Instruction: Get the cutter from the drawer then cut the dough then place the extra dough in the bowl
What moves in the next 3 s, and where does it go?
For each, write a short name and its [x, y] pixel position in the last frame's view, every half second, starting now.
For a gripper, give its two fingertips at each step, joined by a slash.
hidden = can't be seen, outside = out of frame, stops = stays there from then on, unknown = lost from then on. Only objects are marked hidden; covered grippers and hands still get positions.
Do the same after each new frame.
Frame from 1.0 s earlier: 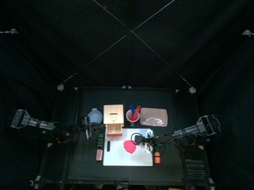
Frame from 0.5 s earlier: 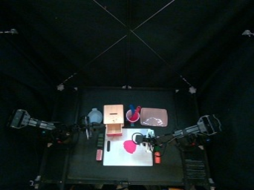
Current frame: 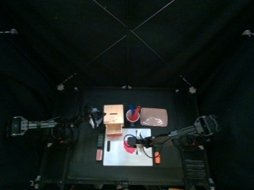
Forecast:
wooden drawer with red front: [114, 129] [114, 129] [114, 129] [114, 129] [114, 129] [114, 128] [114, 121]
left gripper: [106, 115]/[106, 113] [108, 112]/[107, 111] [110, 110]/[109, 109] [112, 108]/[112, 107] stops
right gripper: [135, 144]/[135, 147] [130, 146]/[130, 148] [125, 146]/[125, 148] [120, 145]/[120, 147] [116, 141]/[116, 142] [116, 137]/[116, 138] [115, 129]/[115, 131]

